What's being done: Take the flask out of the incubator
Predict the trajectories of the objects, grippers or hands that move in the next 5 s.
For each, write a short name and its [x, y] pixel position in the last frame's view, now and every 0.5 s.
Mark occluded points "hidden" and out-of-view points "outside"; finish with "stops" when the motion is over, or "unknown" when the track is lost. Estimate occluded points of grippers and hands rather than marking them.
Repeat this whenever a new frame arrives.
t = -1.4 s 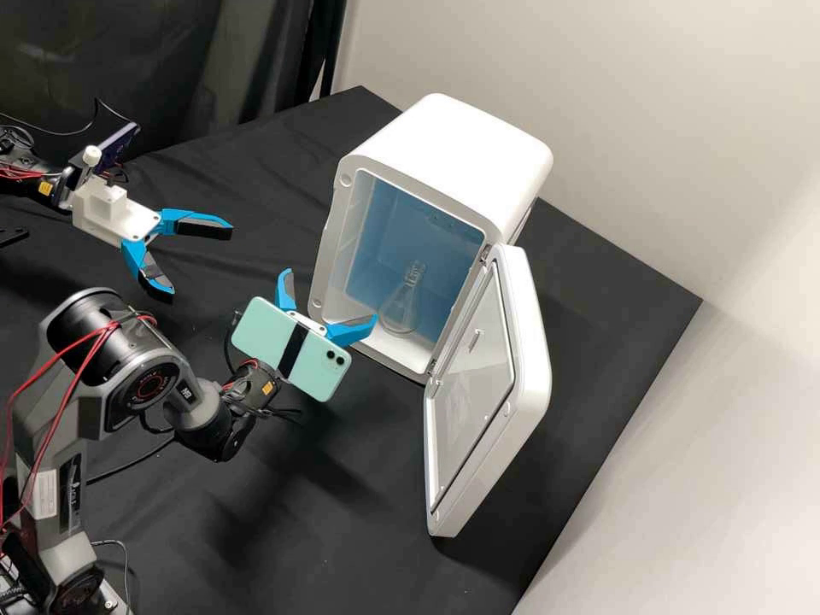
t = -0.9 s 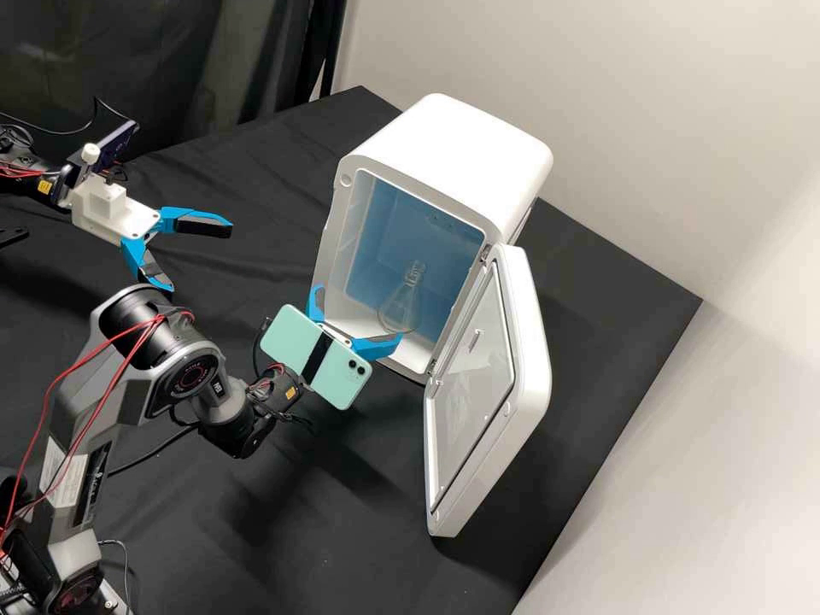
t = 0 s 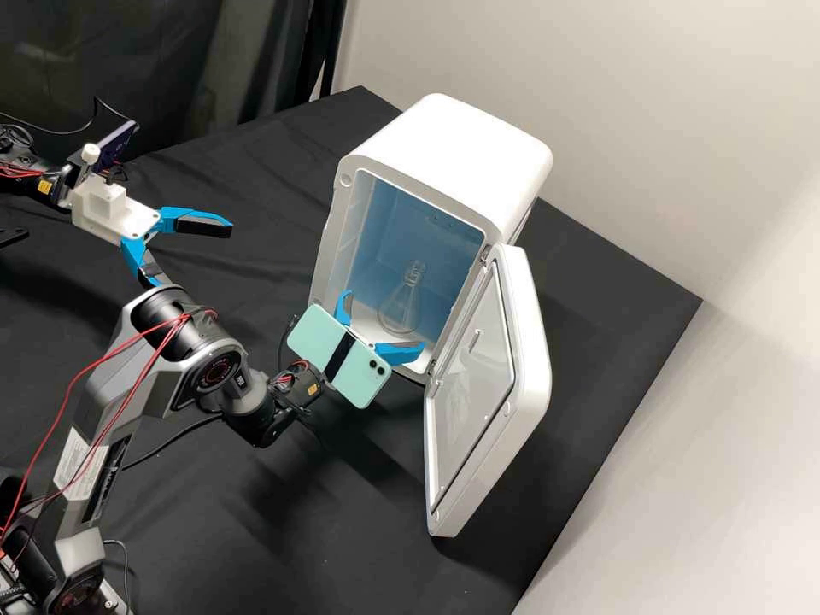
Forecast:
robot's right gripper: [390, 347] [388, 327] [388, 319] [389, 323] [404, 319] [407, 305] [404, 305] [403, 312] stops

